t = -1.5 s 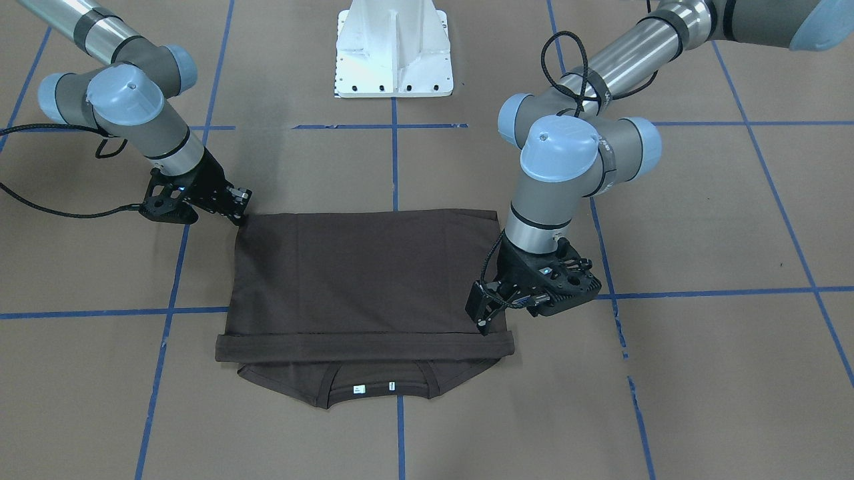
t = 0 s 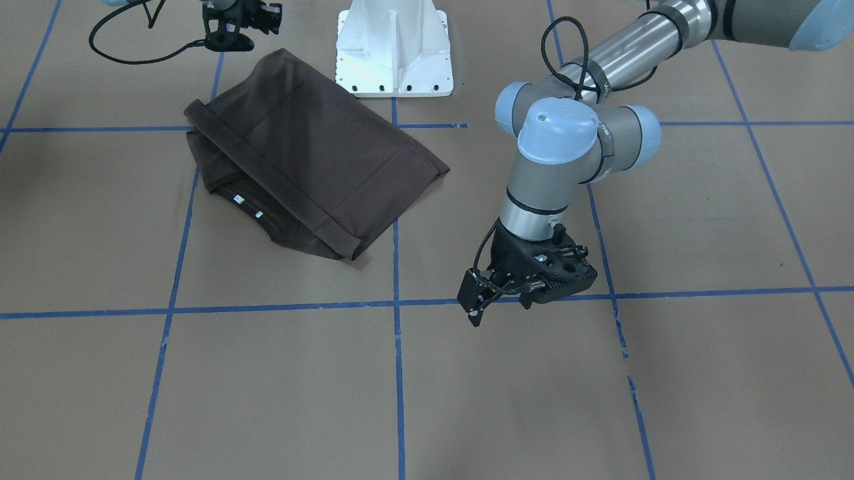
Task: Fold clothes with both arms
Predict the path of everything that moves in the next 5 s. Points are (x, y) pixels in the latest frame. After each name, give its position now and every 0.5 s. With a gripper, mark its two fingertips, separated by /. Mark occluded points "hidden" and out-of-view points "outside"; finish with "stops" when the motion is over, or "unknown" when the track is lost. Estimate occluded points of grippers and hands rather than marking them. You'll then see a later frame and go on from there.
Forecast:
dark brown T-shirt: (310, 157) (310, 157) (310, 157) (310, 157) (310, 158) (313, 160) (315, 163) (344, 201) (373, 238) (384, 257) (390, 269)
robot's left gripper: (521, 308)/(474, 323) (493, 246)/(450, 256) (450, 173)/(417, 187) (438, 160)/(412, 172) (436, 165)/(415, 175) (429, 172)/(424, 174) (428, 182)/(428, 182) (447, 225)/(447, 225) (478, 302)/(477, 302) (469, 365)/(467, 365) (503, 375)/(463, 388)
robot's right gripper: (277, 33)/(271, 33) (286, 76)/(253, 76) (265, 122)/(231, 122) (254, 139)/(221, 136) (251, 144)/(217, 141) (248, 147)/(215, 144) (246, 151)/(213, 146) (245, 152)/(212, 147) (244, 155)/(211, 150) (244, 160)/(211, 155) (261, 163)/(227, 159)

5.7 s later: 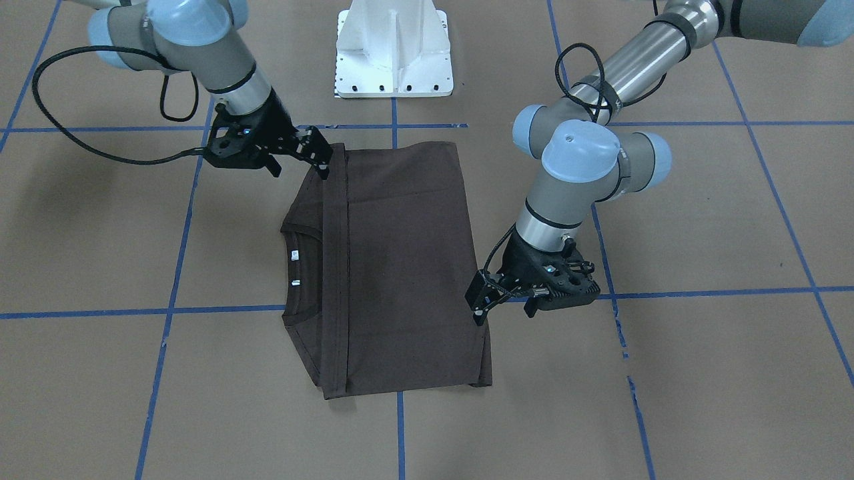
robot's left gripper: (525, 319)/(477, 326) (541, 287)/(492, 290) (541, 284)/(492, 287) (540, 283)/(491, 286) (539, 283)/(489, 286) (537, 283)/(487, 285) (535, 283)/(486, 285) (534, 282)/(485, 285) (533, 282)/(484, 284) stops
robot's right gripper: (322, 177)/(278, 175) (368, 168)/(322, 165) (362, 156)/(318, 152) (355, 158)/(313, 153) (348, 159)/(306, 154) (344, 160)/(302, 155) (338, 163)/(295, 159) (327, 162)/(283, 157) (317, 164)/(273, 158) (298, 170)/(254, 164) (299, 172)/(252, 168)

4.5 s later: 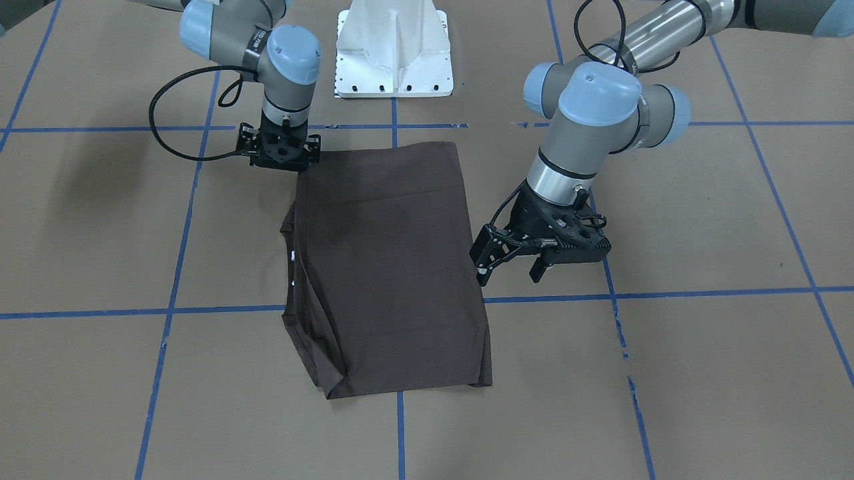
robot's left gripper: (530, 282)/(481, 284) (527, 280)/(478, 282) (486, 229)/(446, 238) (461, 164)/(432, 179) (456, 140)/(432, 155) (458, 142)/(434, 157) (458, 146)/(437, 160) (451, 151)/(443, 157) (446, 149)/(445, 150) (443, 139)/(442, 140) (442, 139)/(441, 139)
robot's right gripper: (298, 170)/(254, 164) (298, 172)/(251, 168) (330, 158)/(281, 162) (335, 144)/(287, 151) (336, 144)/(287, 151) (334, 146)/(284, 152) (333, 145)/(284, 152) (332, 145)/(283, 151) (328, 147)/(278, 152) (340, 154)/(300, 145) (339, 168)/(308, 149)

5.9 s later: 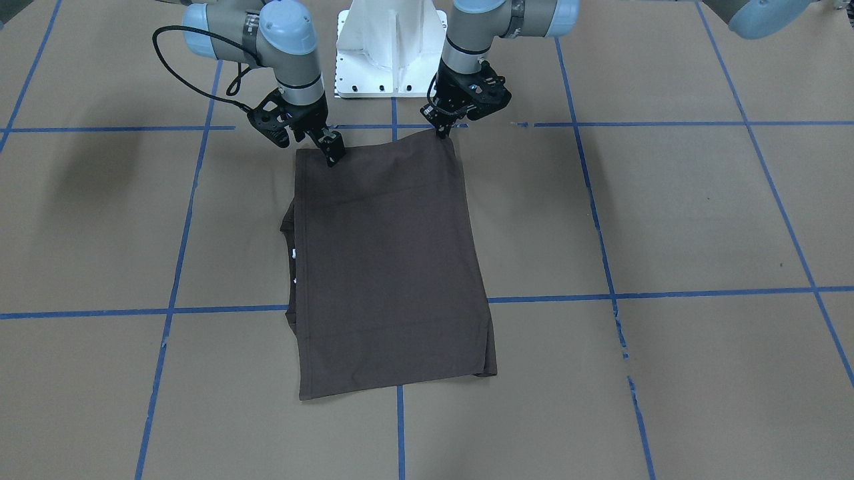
dark brown T-shirt: (387, 265) (387, 265) (387, 265) (387, 265) (385, 263) (384, 261) (383, 259) (385, 252) (397, 218) (401, 220) (402, 230)
robot's left gripper: (442, 138)/(440, 139) (442, 138)/(440, 139) (442, 138)/(440, 138) (441, 138)/(440, 138) (439, 137)/(438, 138) (439, 137)/(438, 138) (438, 137)/(437, 138) (441, 130)/(440, 131) (440, 94)/(438, 95) (444, 82)/(442, 82) (461, 117)/(459, 118)
robot's right gripper: (332, 165)/(302, 142) (333, 166)/(303, 144) (331, 165)/(302, 143) (330, 165)/(305, 146) (330, 164)/(308, 147) (327, 164)/(310, 151) (320, 160)/(319, 159) (328, 151)/(327, 150) (338, 124)/(337, 123) (341, 112)/(339, 112) (334, 157)/(333, 156)

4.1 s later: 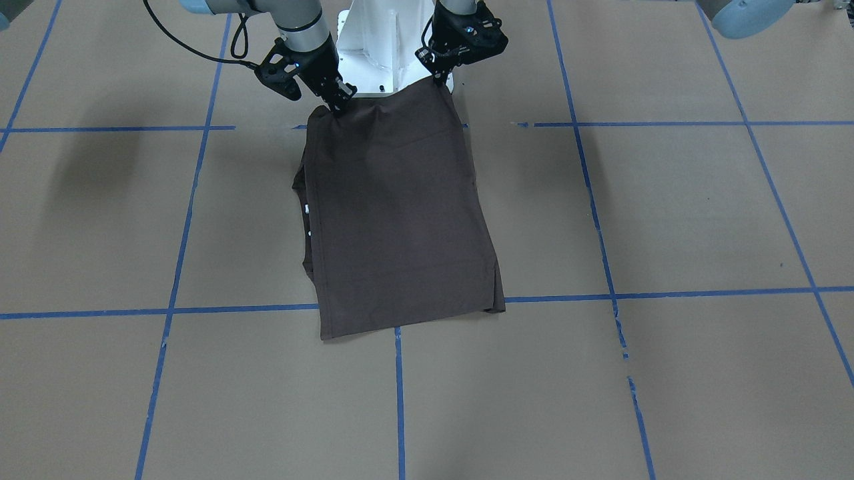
dark brown T-shirt: (399, 212) (401, 222) (403, 232) (403, 241) (404, 250) (404, 259) stops
robot's left gripper: (439, 88)/(438, 88) (446, 86)/(444, 86) (463, 126)/(461, 126) (477, 186)/(475, 186) (486, 231)/(485, 231) (491, 250)/(489, 251) (487, 255)/(485, 256) (510, 274)/(489, 284) (536, 275)/(493, 293) (576, 262)/(529, 274) (759, 270)/(697, 271)
robot's right gripper: (340, 118)/(339, 117) (340, 117)/(339, 117) (336, 167)/(335, 166) (355, 235)/(354, 234) (351, 266)/(350, 265) (346, 273)/(344, 272) (350, 274)/(349, 273) (355, 301)/(337, 284) (367, 312)/(327, 284) (358, 291)/(308, 274) (171, 288)/(105, 286)

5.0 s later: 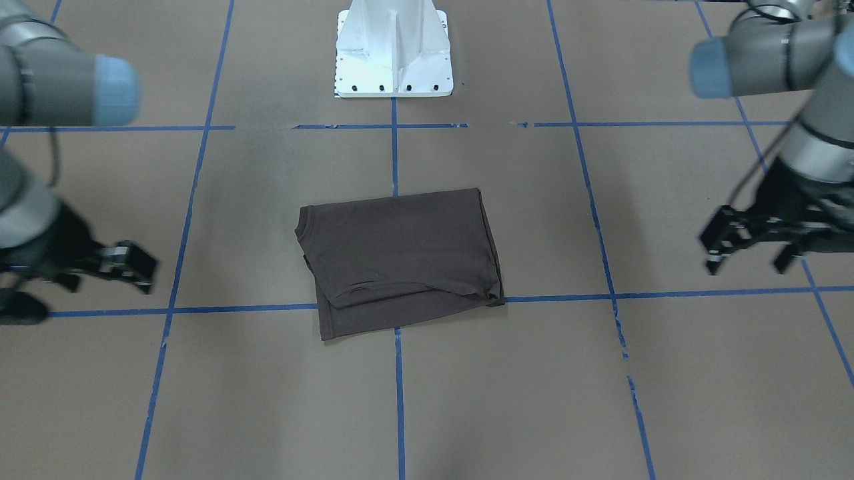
robot's left gripper: (778, 272)/(713, 272) outside outside outside outside outside outside outside outside stops
robot's right gripper: (153, 288)/(86, 286) outside outside outside outside outside outside outside stops

